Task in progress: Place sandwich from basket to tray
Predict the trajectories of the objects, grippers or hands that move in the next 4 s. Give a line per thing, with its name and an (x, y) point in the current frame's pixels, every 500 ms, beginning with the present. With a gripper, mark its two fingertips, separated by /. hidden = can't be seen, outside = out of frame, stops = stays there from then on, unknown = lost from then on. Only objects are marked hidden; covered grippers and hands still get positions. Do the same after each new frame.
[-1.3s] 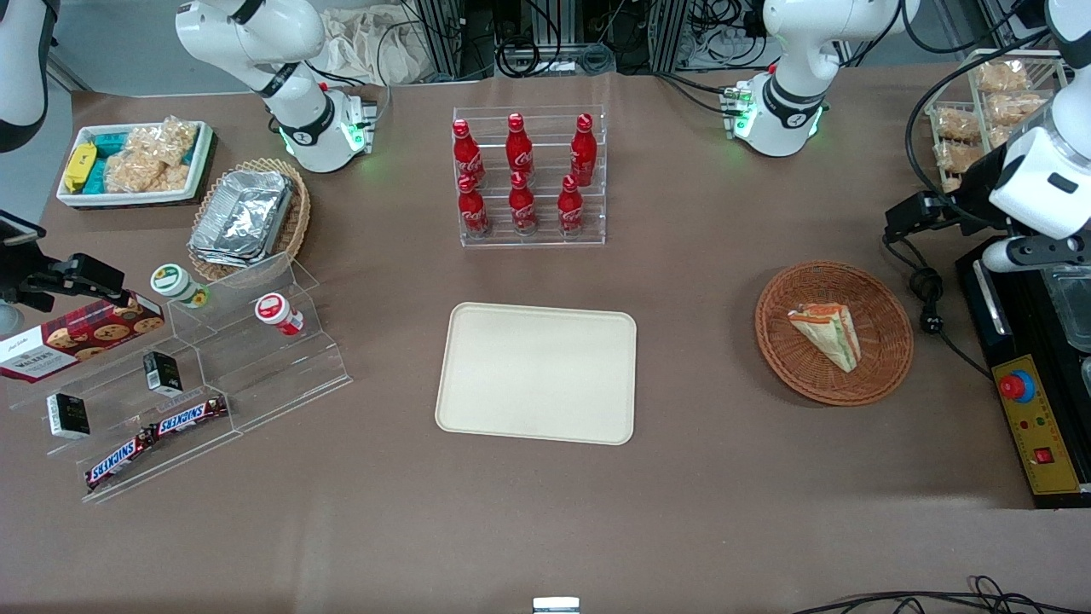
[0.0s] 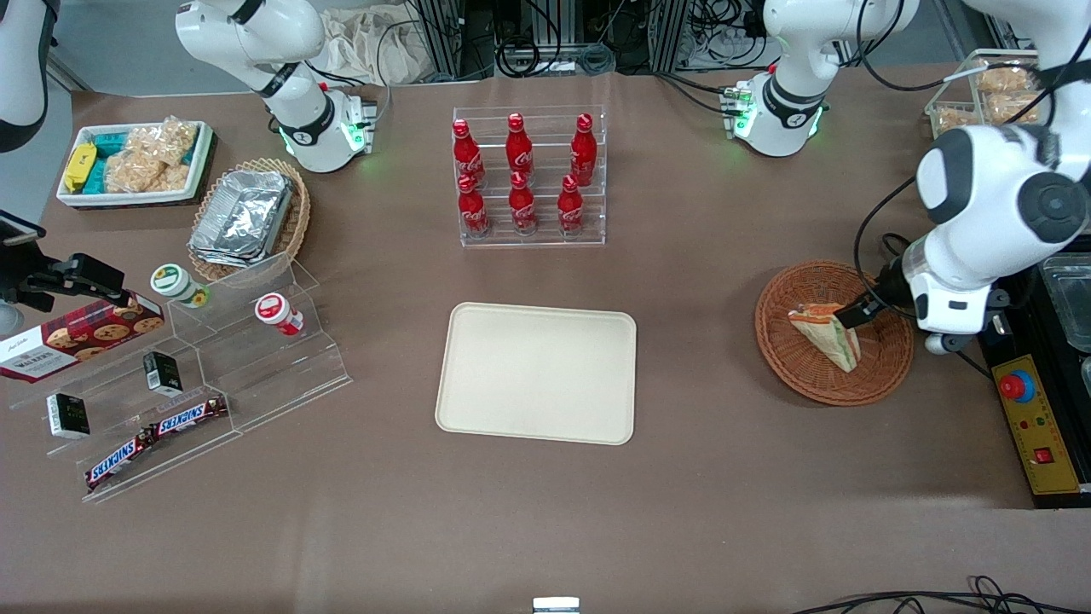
wrapped triangular sandwich: (829, 333) (831, 331) (834, 330) (810, 314) (697, 336) (630, 363) (611, 374) stops
right gripper: (903, 304)/(910, 327) (879, 313)/(879, 333) (854, 322)/(848, 339) (821, 306)/(811, 323) (708, 334)/(691, 339) (640, 365)/(620, 365) (624, 379)/(602, 379) (673, 371)/(646, 369) (809, 332)/(779, 327)

